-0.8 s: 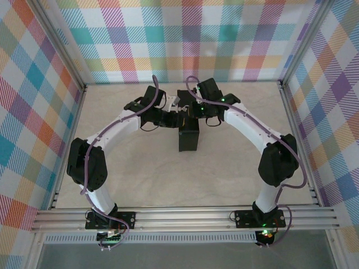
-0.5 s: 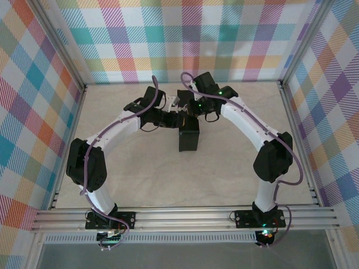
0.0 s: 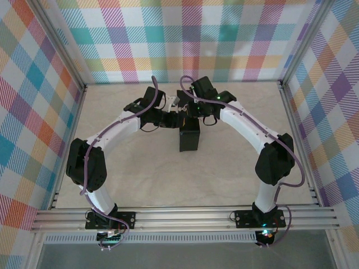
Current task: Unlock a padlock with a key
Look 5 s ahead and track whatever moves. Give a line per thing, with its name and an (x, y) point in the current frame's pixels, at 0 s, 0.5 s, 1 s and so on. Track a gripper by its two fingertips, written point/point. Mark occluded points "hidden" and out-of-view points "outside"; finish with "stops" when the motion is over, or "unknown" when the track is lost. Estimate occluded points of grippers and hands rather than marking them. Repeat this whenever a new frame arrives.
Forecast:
black tin box with Starry Night lid: (188, 121) (201, 131) (201, 131) (201, 131) (201, 131) (201, 131) (201, 131) (201, 131) (200, 131) (201, 132) (193, 131)
small black padlock: (186, 109) (187, 114) hidden (225, 140) stops
robot's left gripper: (180, 122)/(184, 123) (187, 127)/(190, 129) (183, 130)/(191, 132) (175, 121)/(185, 123) (165, 115)/(175, 117) (146, 108)/(161, 110) (139, 104)/(154, 104) (143, 108)/(157, 108) (145, 111)/(158, 112) (146, 112)/(159, 113) (170, 122)/(181, 126)
robot's right gripper: (193, 109)/(197, 108) (187, 104)/(191, 104) (205, 96)/(210, 97) (235, 123)/(241, 126) (228, 132)/(241, 137) (231, 96)/(251, 98) (219, 104)/(237, 111) (203, 110)/(221, 117) (200, 107)/(217, 116) (201, 108)/(216, 115) (204, 111)/(214, 119)

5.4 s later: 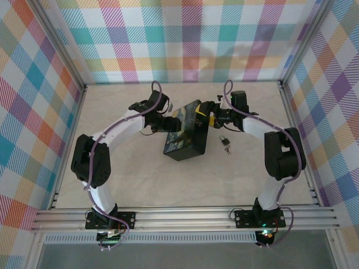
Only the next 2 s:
robot's left gripper: (164, 125)/(177, 127) (153, 121)/(167, 121) (125, 115)/(145, 112) (103, 135)/(123, 132) (112, 133)/(131, 132)
robot's right gripper: (198, 110)/(205, 118) (195, 115)/(203, 124) (214, 102)/(228, 109) (249, 133)/(268, 138) (244, 130)/(263, 132)

